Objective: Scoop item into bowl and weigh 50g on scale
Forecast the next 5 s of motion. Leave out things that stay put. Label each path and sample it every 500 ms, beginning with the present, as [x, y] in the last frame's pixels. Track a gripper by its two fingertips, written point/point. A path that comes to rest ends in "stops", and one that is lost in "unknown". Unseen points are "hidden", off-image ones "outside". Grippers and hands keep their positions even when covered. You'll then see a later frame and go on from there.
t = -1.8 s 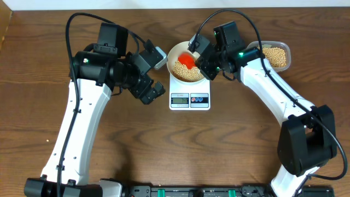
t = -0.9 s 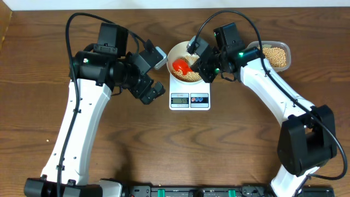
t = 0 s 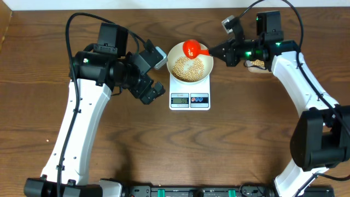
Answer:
red plastic scoop: [198, 50] [211, 38] [248, 36] [272, 46] [287, 49] [288, 48] [286, 53] [284, 59] [282, 62] [276, 62] [276, 62]
robot's right gripper: [210, 51]/[210, 51] [225, 41]/[225, 41] [284, 44]/[284, 44] [293, 53]/[293, 53] [288, 54]/[288, 54] [290, 51]/[290, 51] [292, 54]/[292, 54] [285, 58]/[290, 62] [286, 61]/[295, 71] [286, 68]/[303, 83] [292, 61]/[312, 74]

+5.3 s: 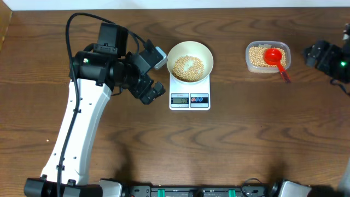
robot's right gripper: [304, 50]/[328, 61] [314, 55]/[348, 65] [318, 63]/outside [300, 91]/[340, 96] [278, 104]/[311, 107] [266, 109]/[297, 110] stops

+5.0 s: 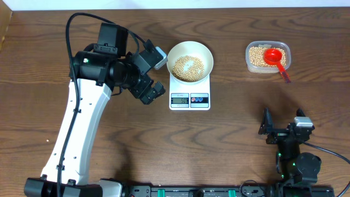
robot's left gripper: [145, 71]/[163, 92] [144, 68]/[162, 90] [129, 62]/[153, 85] [97, 58]/[132, 71] [87, 87]/[121, 91] [84, 105]/[117, 106] [88, 110]/[119, 110] [84, 111]/[115, 109] [87, 111]/[117, 109] [88, 113]/[118, 111] [92, 112]/[122, 111]

